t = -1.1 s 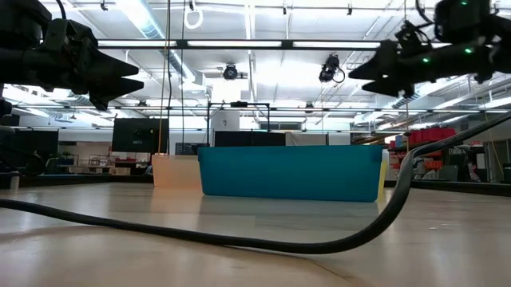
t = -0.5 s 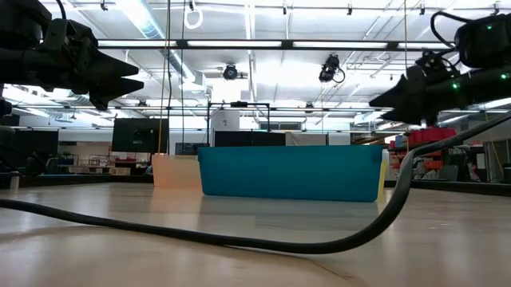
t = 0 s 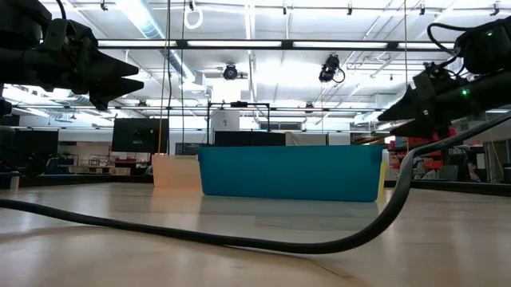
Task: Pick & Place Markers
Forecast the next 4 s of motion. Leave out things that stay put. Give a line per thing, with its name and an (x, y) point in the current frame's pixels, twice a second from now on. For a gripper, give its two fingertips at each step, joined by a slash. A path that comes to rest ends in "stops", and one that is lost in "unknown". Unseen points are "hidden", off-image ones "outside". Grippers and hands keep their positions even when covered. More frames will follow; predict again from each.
robot's right gripper: (378, 120)/(390, 135) (382, 90)/(390, 110) (384, 84)/(388, 105) stops

